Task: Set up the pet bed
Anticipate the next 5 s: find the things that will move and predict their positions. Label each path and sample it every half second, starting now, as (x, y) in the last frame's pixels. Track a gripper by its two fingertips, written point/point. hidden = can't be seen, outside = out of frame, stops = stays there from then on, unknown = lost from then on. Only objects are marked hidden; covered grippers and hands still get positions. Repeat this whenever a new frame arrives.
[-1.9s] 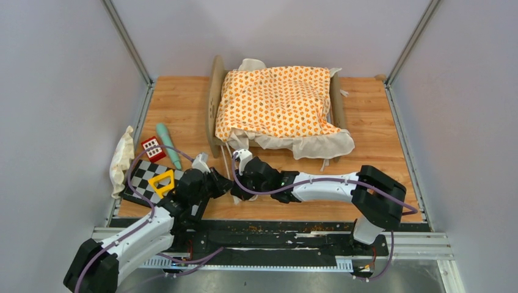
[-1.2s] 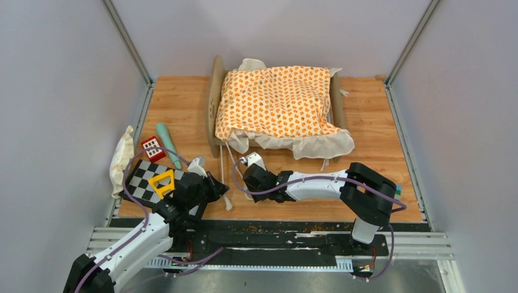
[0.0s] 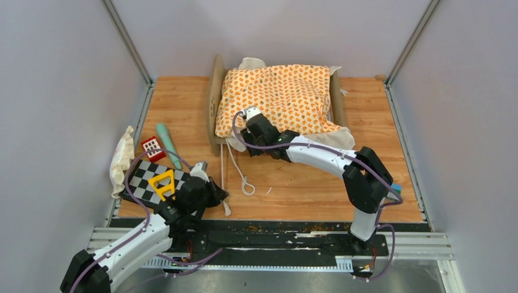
robot's right gripper: (249, 147)/(256, 144) (249, 72)/(273, 66) (245, 97)/(263, 90) (254, 88)/(255, 88) (252, 69)/(252, 69) (244, 90)/(254, 85) (253, 109)/(265, 100) (245, 176)/(256, 171) (245, 184)/(257, 180) stops

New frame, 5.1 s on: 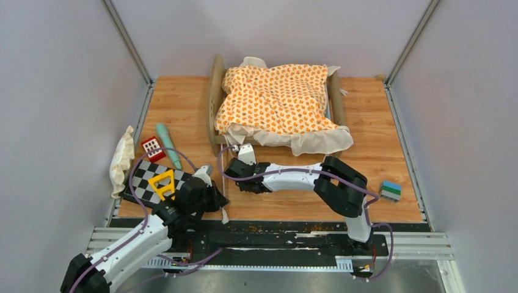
robot's right gripper: (245, 183)/(252, 181) (250, 193)/(252, 193) (253, 197)/(257, 195) (265, 203)/(272, 199) (249, 198)/(260, 192) (247, 201)/(257, 195) (255, 208)/(256, 208) (252, 204)/(252, 204) (252, 206)/(253, 206) (254, 219)/(254, 218) (253, 226)/(253, 225)

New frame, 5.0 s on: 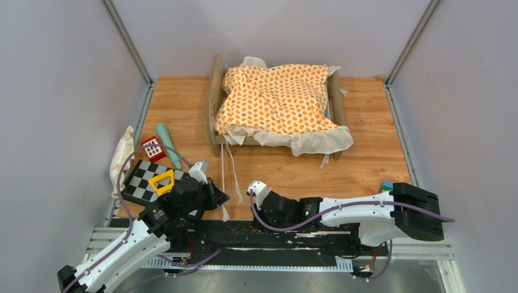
robot's left gripper: (228, 197)/(228, 197) (228, 184)/(228, 184) (232, 171)/(232, 171) (235, 170)/(236, 170) (237, 169)/(245, 161) (218, 167)/(228, 160) (217, 163)/(218, 163) (224, 152)/(224, 152) (226, 150)/(226, 150) (225, 156)/(225, 156) (226, 156)/(226, 156)
robot's right gripper: (253, 225)/(253, 225) (258, 210)/(262, 207) (277, 206)/(281, 203) (285, 205)/(290, 203) (288, 205)/(293, 202) (286, 205)/(292, 202) (276, 198)/(277, 198) (259, 194)/(259, 193) (258, 195)/(258, 194) (258, 195)/(259, 195) (245, 190)/(245, 190)

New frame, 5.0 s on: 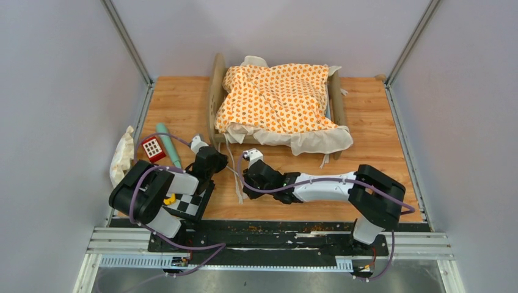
robot's left gripper: (226, 156)/(226, 156) (225, 157)/(225, 157) (225, 158)/(225, 158) (223, 161)/(223, 161) (221, 165)/(221, 165) (220, 168)/(220, 168) (219, 171)/(219, 171) (217, 160)/(222, 158) (192, 162)/(201, 157) (190, 166)/(200, 161) (189, 167)/(199, 162)
robot's right gripper: (244, 190)/(244, 189) (240, 192)/(240, 191) (243, 190)/(243, 189) (250, 177)/(250, 177) (248, 184)/(251, 182) (240, 193)/(243, 188) (240, 192)/(236, 177) (244, 191)/(229, 176) (247, 192)/(231, 182) (242, 190)/(230, 184) (241, 190)/(231, 186)

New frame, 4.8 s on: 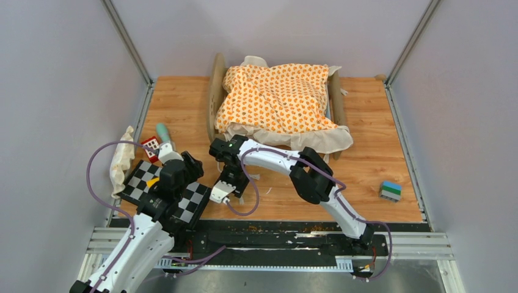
robot's left gripper: (190, 167)/(200, 162) (188, 166)/(198, 161) (187, 166)/(198, 161) (187, 167)/(197, 162) (189, 168)/(199, 164) (191, 169)/(201, 164) (192, 170)/(203, 165) (196, 172)/(208, 167) (210, 166)/(221, 161) (217, 165)/(226, 160) (225, 162)/(225, 162)
robot's right gripper: (241, 190)/(230, 185) (240, 190)/(233, 187) (238, 190)/(236, 189) (239, 190)/(239, 189) (239, 191)/(238, 191) (239, 193)/(238, 192) (238, 192)/(237, 192) (237, 192)/(237, 192) (234, 187)/(234, 187) stops

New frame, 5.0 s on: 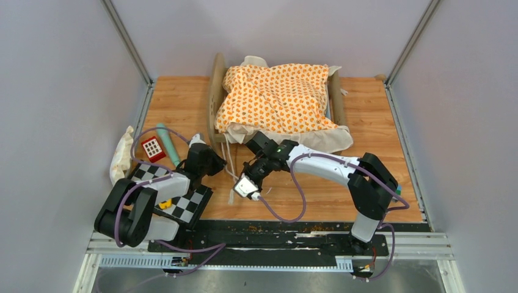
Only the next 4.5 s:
robot's left gripper: (225, 162)/(225, 162) (224, 159)/(224, 159) (224, 161)/(224, 161) (224, 160)/(224, 160) (222, 160)/(222, 160) (222, 161)/(222, 161) (222, 161)/(222, 161) (223, 161)/(223, 161) (221, 162)/(222, 161) (213, 161)/(220, 159)
robot's right gripper: (235, 188)/(234, 188) (237, 190)/(237, 189) (234, 190)/(234, 189) (229, 181)/(229, 180) (233, 171)/(233, 170) (238, 163)/(239, 162) (239, 159)/(239, 158) (230, 166)/(230, 165) (224, 165)/(225, 165) (222, 166)/(222, 165)

